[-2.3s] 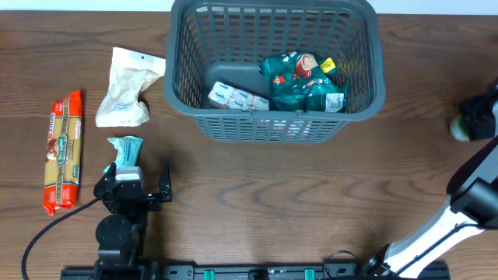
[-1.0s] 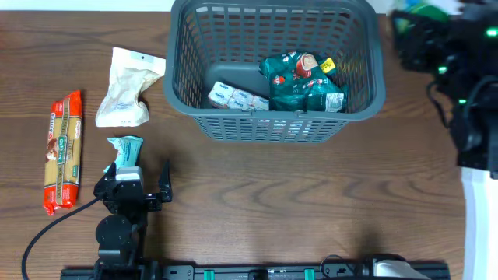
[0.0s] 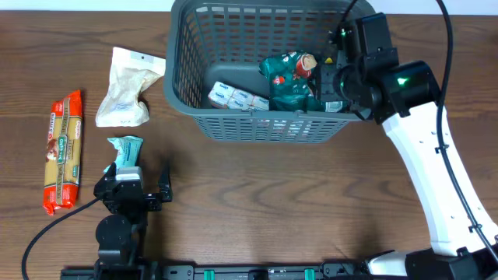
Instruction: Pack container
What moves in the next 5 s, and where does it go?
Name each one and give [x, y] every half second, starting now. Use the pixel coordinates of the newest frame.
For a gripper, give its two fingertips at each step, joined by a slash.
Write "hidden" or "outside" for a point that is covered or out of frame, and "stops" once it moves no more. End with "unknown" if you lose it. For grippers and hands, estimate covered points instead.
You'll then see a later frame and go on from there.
robot's left gripper: [116, 164]/[159, 162] [116, 164]/[159, 162] [116, 164]/[159, 162] [116, 164]/[159, 162] [116, 164]/[159, 162] [116, 164]/[159, 162] [116, 164]/[159, 162] [116, 164]/[159, 162] [83, 156]/[135, 151] [90, 146]/[140, 146] [100, 148]/[146, 153]
robot's right gripper: [317, 84]/[338, 83] [327, 90]/[348, 91] [327, 89]/[348, 91] [315, 85]/[358, 88] [345, 43]/[392, 53] [483, 48]/outside [492, 49]/outside stops

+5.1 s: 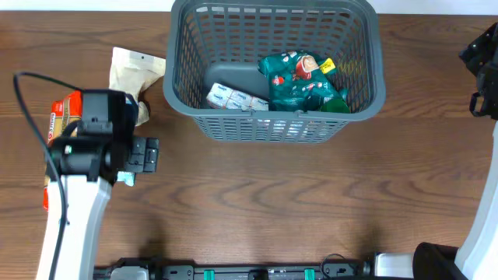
small light teal packet: [124, 160] [124, 160] [124, 160] [125, 160] [128, 160] [129, 156] [122, 139] [122, 109] [132, 58] [220, 34] [242, 41]
robot's left gripper: [98, 148]/[144, 153] [87, 143]/[131, 141] [107, 160]/[145, 159] [111, 160]/[148, 160] [114, 159]/[150, 162] [131, 159]/[132, 159] [130, 158]/[130, 158] [105, 112]/[106, 112] [133, 56]/[134, 56] [218, 33]/[219, 34] [234, 40]/[235, 40]

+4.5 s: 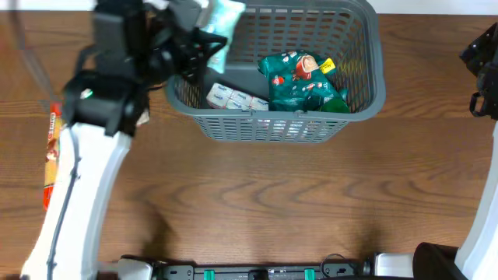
small light teal packet: [220, 34] [242, 41] [237, 55] [233, 69] [229, 80] stops
robot's left gripper: [218, 33]/[219, 34] [234, 40]/[235, 40] [236, 49]/[237, 49] [221, 39]/[254, 57] outside/[190, 12] [72, 70]/[125, 69] [84, 73]/[129, 73] [113, 94]/[150, 99] [116, 91]/[151, 95] [123, 102]/[153, 105] [136, 102]/[137, 103]

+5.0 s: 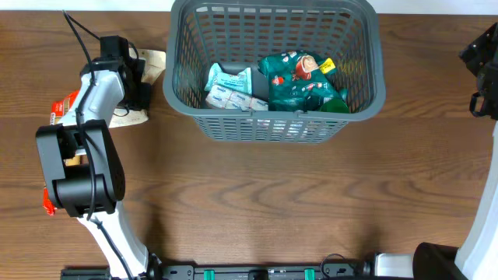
cream-white pouch: [132, 87] [127, 80] [101, 40] [150, 24] [219, 35] [248, 59] [246, 78] stops
robot's left gripper: [136, 102]/[137, 103] [131, 95]/[132, 95] [108, 61]/[109, 61] [149, 28]/[150, 29] [219, 40]/[220, 41] [245, 64]/[246, 65] [232, 65]/[236, 69] [215, 40]/[250, 64] [78, 53]/[137, 57] [14, 137]/[69, 119] [14, 186]/[59, 164]

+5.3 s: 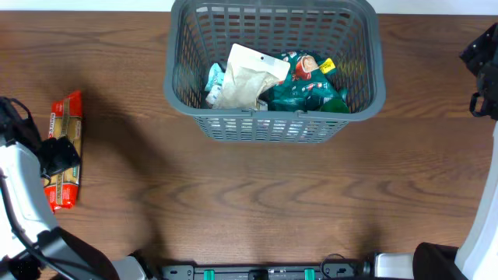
orange-ended spaghetti packet: [63, 152] [63, 152] [63, 152] [63, 152] [65, 148] [63, 142] [54, 115] [83, 56] [168, 27] [247, 33] [280, 57]
robot's left gripper: [25, 178]/[69, 161] [28, 150]/[71, 146] [35, 160]/[75, 155] [48, 161]/[85, 156] [64, 156]/[66, 155] [65, 155]/[66, 155] [41, 124]/[43, 123] [74, 42]/[76, 42] outside [246, 20]/[247, 22] [276, 62]/[277, 63]

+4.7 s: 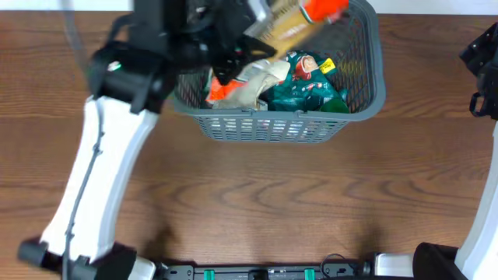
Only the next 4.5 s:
orange-ended spaghetti packet: [276, 45] [283, 65] [274, 83] [271, 100] stops
robot's left gripper: [268, 41]/[269, 43] [268, 72]/[268, 74] [257, 78]/[258, 80] [251, 47]/[267, 88] outside/[230, 33] [52, 55]/[118, 50] [51, 56]/[117, 49] [50, 56]/[116, 49] outside/[45, 91] outside/[34, 125]

